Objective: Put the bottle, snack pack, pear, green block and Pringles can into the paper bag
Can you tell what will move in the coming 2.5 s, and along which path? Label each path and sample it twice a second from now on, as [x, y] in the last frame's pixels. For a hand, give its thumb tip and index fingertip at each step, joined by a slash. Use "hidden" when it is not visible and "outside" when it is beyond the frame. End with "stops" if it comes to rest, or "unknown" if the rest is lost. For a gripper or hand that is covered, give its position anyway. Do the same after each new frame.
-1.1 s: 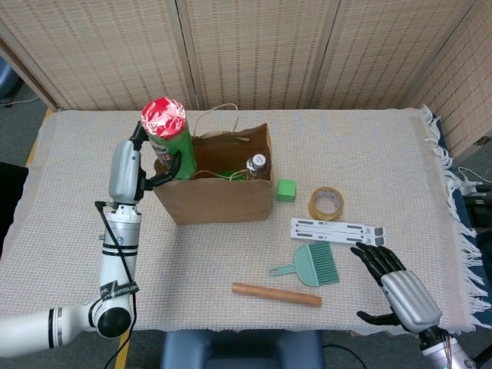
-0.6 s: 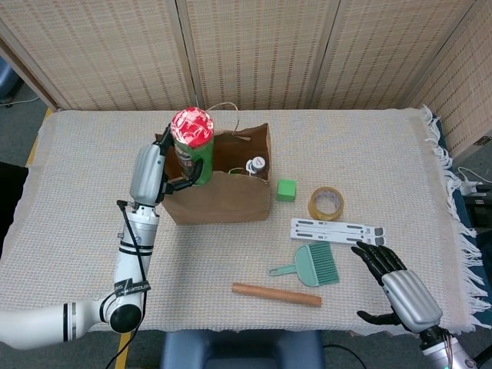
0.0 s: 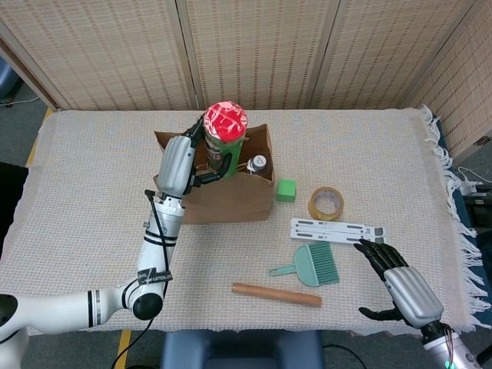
green Pringles can with red lid: [224, 139] [228, 135] [231, 139] [229, 145] [217, 151] [213, 157]
left robot hand: [230, 155]/[208, 115] [234, 148]/[209, 110] [233, 156]/[219, 113] [228, 167]/[226, 119] [216, 170]/[214, 121] [213, 172]/[209, 121]

